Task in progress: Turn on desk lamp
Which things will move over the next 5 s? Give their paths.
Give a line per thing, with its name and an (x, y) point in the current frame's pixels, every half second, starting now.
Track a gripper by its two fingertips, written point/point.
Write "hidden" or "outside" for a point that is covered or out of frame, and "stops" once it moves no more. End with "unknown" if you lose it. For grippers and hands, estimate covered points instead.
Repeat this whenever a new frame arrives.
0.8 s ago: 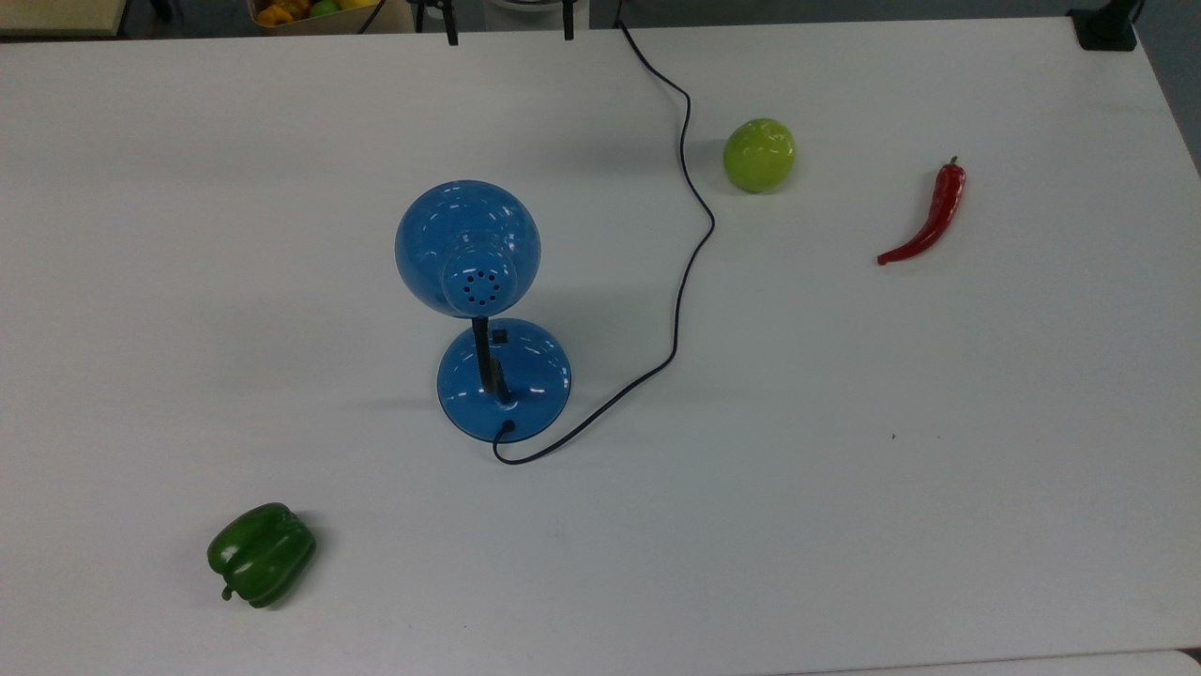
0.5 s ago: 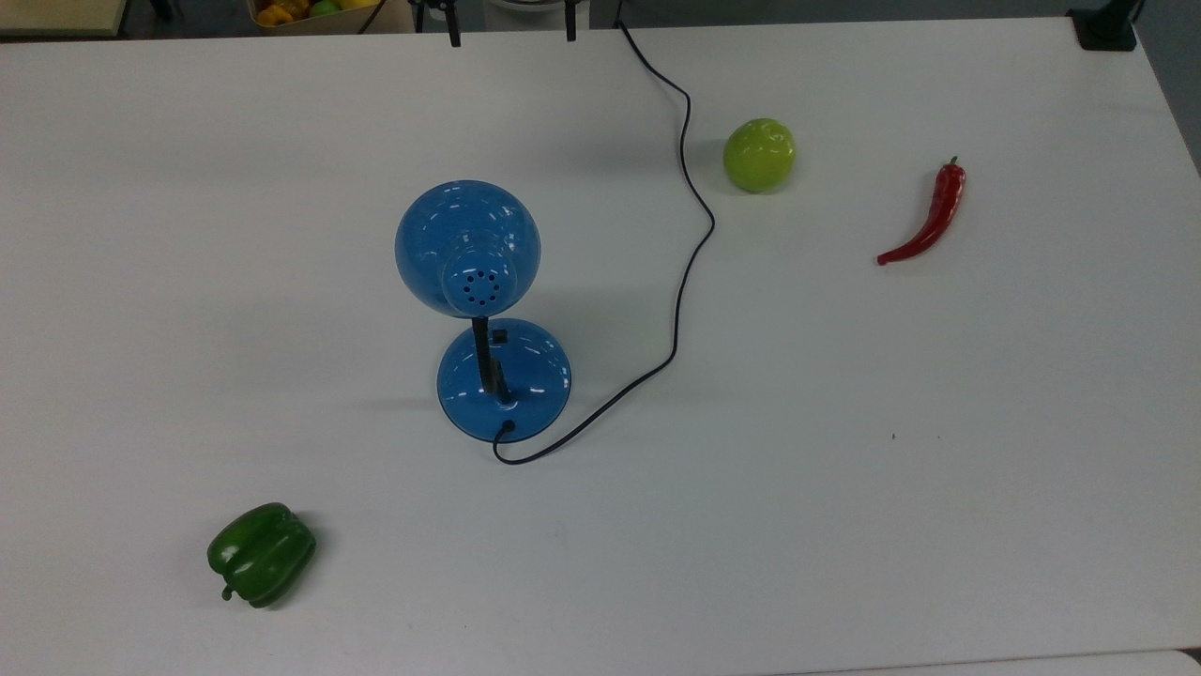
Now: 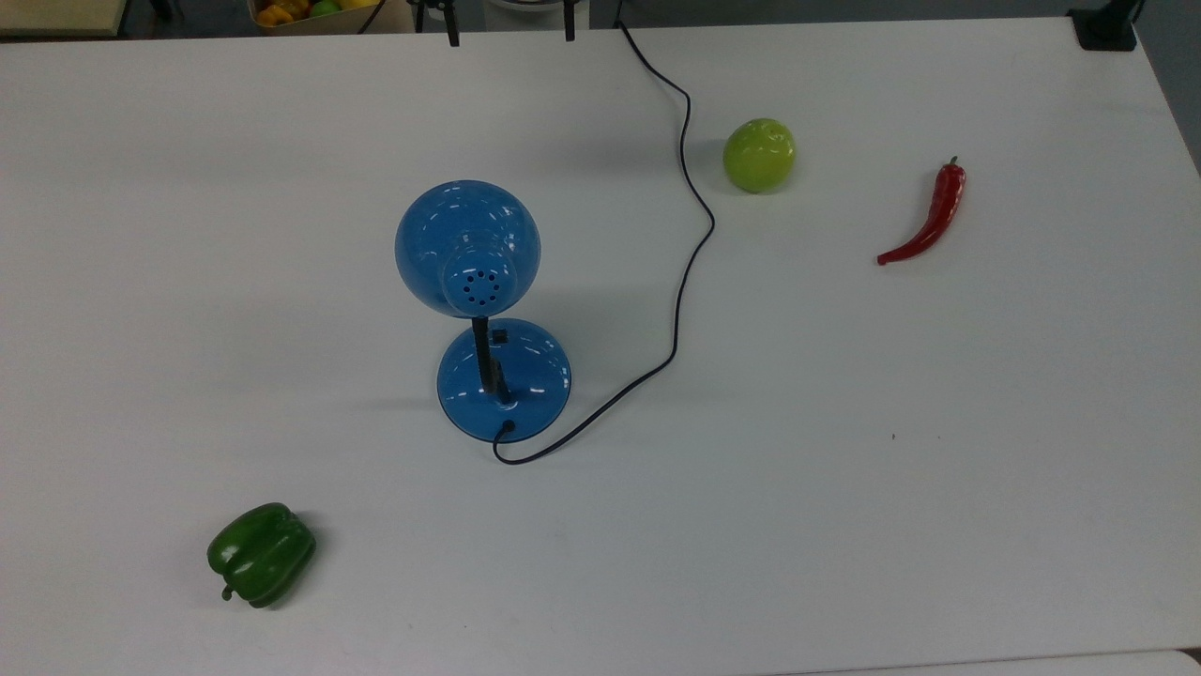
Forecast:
black two-finger robot gripper: (454, 45)/(569, 39) (460, 49)/(565, 43) (498, 58)/(549, 54) (519, 62)/(534, 60) (523, 80)/(533, 80) (525, 131)/(534, 130) (524, 189)/(534, 188) (519, 243)/(528, 243) (515, 280)/(524, 280) (508, 307)/(517, 306) (497, 325)/(506, 323)

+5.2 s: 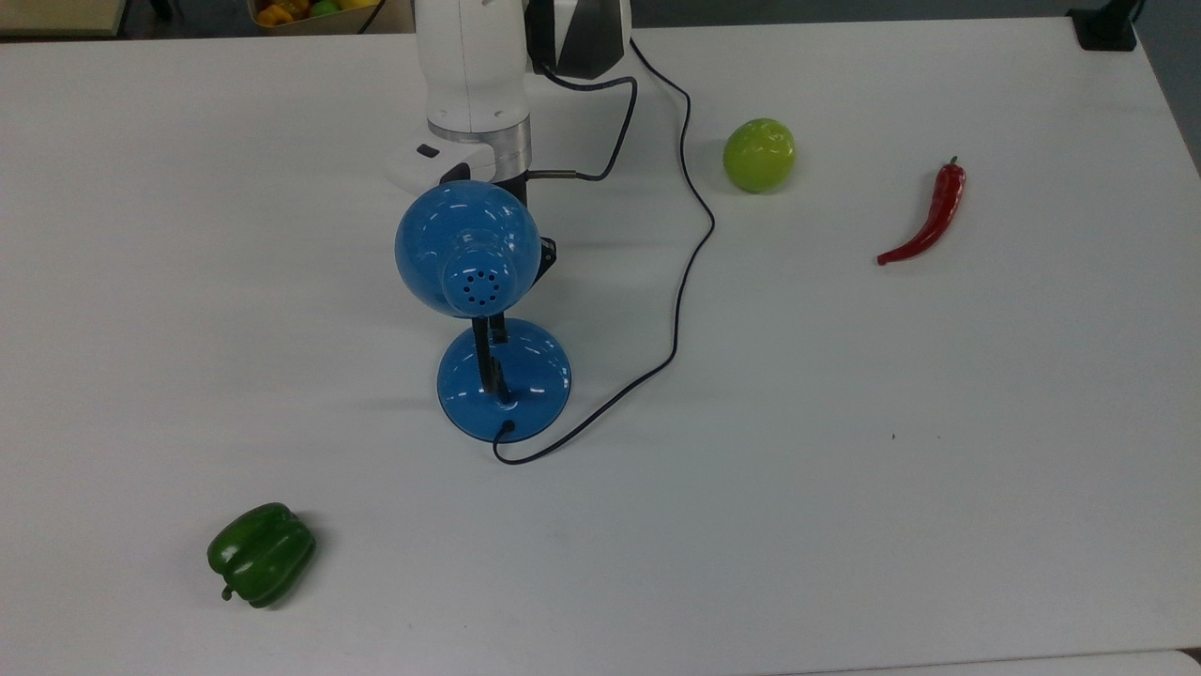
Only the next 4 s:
black two-finger robot gripper: (493, 330)/(503, 329) (493, 340)/(503, 340) (493, 345)/(503, 345) (492, 340)/(502, 340) (483, 305)/(500, 305) (464, 230)/(518, 227) (443, 119)/(539, 113) (417, 51)/(533, 45) outside

